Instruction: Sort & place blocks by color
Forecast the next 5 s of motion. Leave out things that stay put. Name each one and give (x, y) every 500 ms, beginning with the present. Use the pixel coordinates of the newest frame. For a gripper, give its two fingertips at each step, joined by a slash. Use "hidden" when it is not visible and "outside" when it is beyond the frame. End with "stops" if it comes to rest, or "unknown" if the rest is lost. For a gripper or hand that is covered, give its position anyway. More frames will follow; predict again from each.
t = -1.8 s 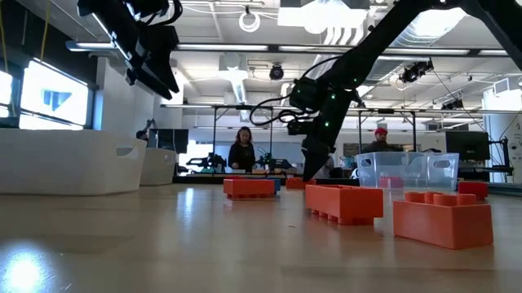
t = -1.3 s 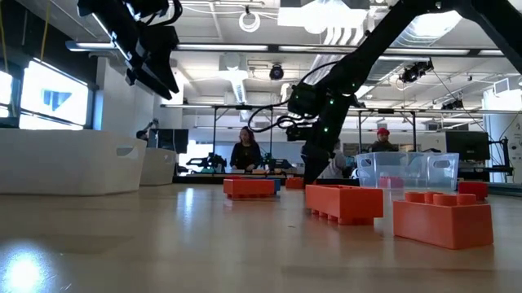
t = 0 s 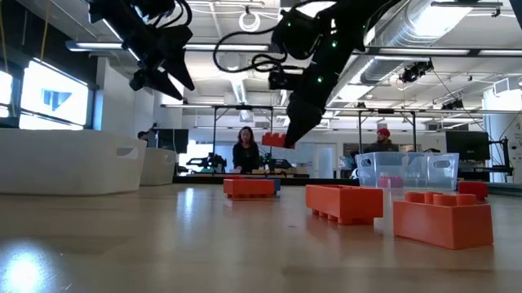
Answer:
orange block: (278, 141) (245, 111) (234, 89) (228, 76) (228, 76) (228, 76) (207, 79) (162, 82) (106, 95) (74, 119) (74, 119)
robot's left gripper: (183, 99)/(193, 90) (192, 92)/(201, 81) (209, 75)/(216, 61) (217, 78)/(226, 65) (230, 82)/(236, 70) (233, 77)/(235, 73) (208, 91)/(211, 88) (160, 81)/(161, 78) (100, 99)/(100, 97) (69, 122)/(69, 120) (69, 123)/(69, 120)
robot's right gripper: (285, 146)/(286, 143) (254, 119)/(255, 115) (233, 88)/(236, 84) (232, 85)/(235, 81) (233, 86)/(236, 81) (234, 86)/(237, 80) (239, 103)/(245, 94) (235, 109)/(241, 109) (250, 126)/(257, 129) (252, 156)/(259, 158) (256, 183)/(263, 183)

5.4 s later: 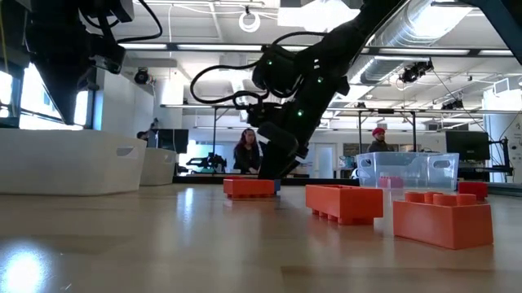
blue block: (267, 185) (267, 185) (258, 173) (243, 139) (223, 98) (213, 82) (213, 82) (210, 87) (197, 111) (173, 123) (153, 135)
robot's left gripper: (71, 124)/(70, 120) (82, 124)/(83, 121) (122, 102)/(124, 95) (164, 90)/(170, 79) (188, 76)/(196, 60) (208, 88)/(215, 70) (217, 91)/(222, 78) (218, 88)/(220, 83) (194, 112)/(197, 111) (160, 122)/(163, 123) (148, 135)/(152, 137)
robot's right gripper: (258, 190)/(265, 189) (267, 193)/(272, 193) (269, 182)/(271, 182) (252, 147)/(253, 148) (229, 107)/(231, 106) (219, 93)/(221, 90) (221, 93)/(223, 89) (222, 96)/(225, 90) (249, 121)/(252, 115) (284, 141)/(284, 135) (336, 151)/(331, 145)

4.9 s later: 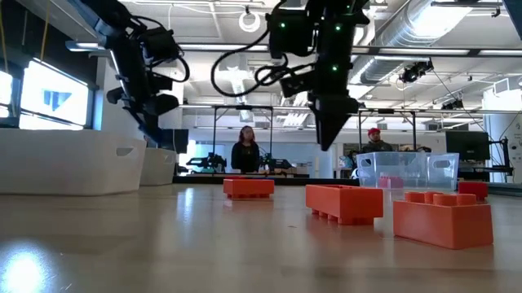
blue block: (153, 133) (150, 143) hidden hidden hidden hidden hidden hidden hidden hidden hidden
red block: (472, 191) (472, 191) (472, 191) (472, 191) (472, 191) (472, 191) (473, 191) (474, 191) (453, 181) (403, 158) (391, 148)
robot's left gripper: (150, 131)/(154, 132) (144, 148)/(148, 150) (143, 149)/(149, 152) (143, 148)/(151, 152) (143, 148)/(151, 152) (143, 148)/(151, 152) (143, 148)/(151, 152) (143, 148)/(151, 152) (143, 148)/(151, 152) (148, 150)/(156, 154) (163, 134)/(169, 137)
robot's right gripper: (325, 151)/(321, 144) (386, 144)/(375, 139) (418, 133)/(404, 130) (453, 135)/(435, 132) (488, 149)/(460, 147) (485, 157)/(451, 155) (495, 179)/(458, 176) (496, 200)/(465, 194) (464, 190)/(449, 185) (396, 161)/(391, 157) (367, 141)/(366, 138)

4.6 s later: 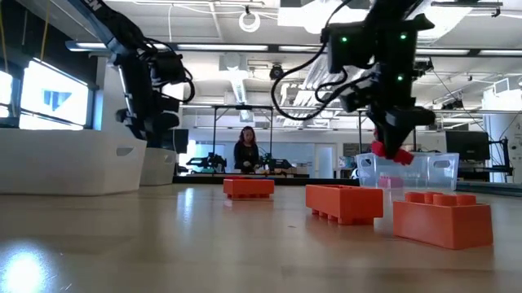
red block: (392, 153) (390, 147) (388, 142) (392, 145) (403, 160) (401, 168) (400, 176) (399, 181) stops
robot's left gripper: (150, 150)/(157, 153) (167, 128)/(173, 130) (182, 104)/(184, 102) (177, 96)/(173, 87) (159, 83)/(146, 70) (126, 66)/(104, 45) (94, 53)/(67, 22) (67, 16)/outside (25, 57)/outside outside outside
robot's right gripper: (389, 158)/(384, 154) (365, 138)/(365, 135) (375, 138)/(378, 136) (389, 152)/(394, 150) (399, 161)/(404, 158) (394, 161)/(404, 159) (385, 142)/(398, 140) (365, 115)/(380, 117) (357, 111)/(372, 114) stops

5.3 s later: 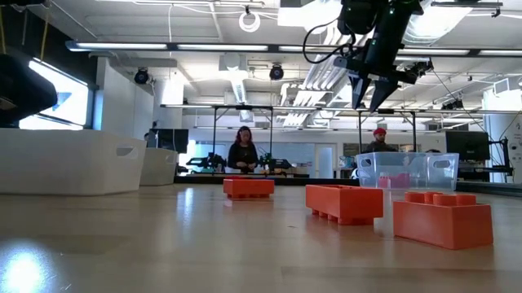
blue block: hidden hidden (28, 203) (124, 118) (164, 85) (168, 88) (152, 117) (146, 138) hidden hidden hidden
robot's left gripper: outside outside outside (136, 129)/(129, 127) (175, 81)/(174, 79) (168, 90)/(170, 90) (144, 120)/(148, 121) (138, 142)/(141, 143) (137, 145)/(144, 147) (146, 146)/(155, 144) (157, 116)/(165, 109)
robot's right gripper: (355, 110)/(370, 113) (351, 108)/(366, 111) (346, 99)/(358, 104) (348, 82)/(359, 91) (360, 78)/(361, 91) (361, 76)/(352, 92) (357, 63)/(347, 83) (393, 46)/(372, 75) (449, 71)/(408, 101) (462, 110)/(410, 134) (461, 85)/(391, 112)

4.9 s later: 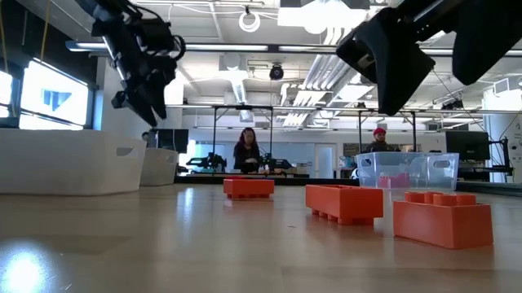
orange block: (443, 221) (443, 221) (446, 221) (444, 216) (321, 118) (235, 56) (214, 39) (211, 32) (209, 19) (207, 11) (208, 13)
robot's left gripper: (155, 124)/(164, 118) (160, 92)/(166, 82) (160, 89)/(166, 77) (162, 88)/(167, 77) (169, 84)/(171, 73) (174, 76)/(172, 65) (182, 61)/(177, 48) (191, 30)/(177, 17) (199, 23)/(190, 11) (206, 11)/outside (210, 22)/(202, 9)
robot's right gripper: (455, 82)/(389, 109) (467, 171)/(393, 175) (498, 245)/(413, 229) (461, 231)/(423, 226) (324, 117)/(316, 125) (232, 59)/(233, 66) (209, 42)/(212, 47) (203, 31)/(208, 38) (199, 16)/(204, 25) (197, 1)/(202, 11) (197, 4)/(201, 14)

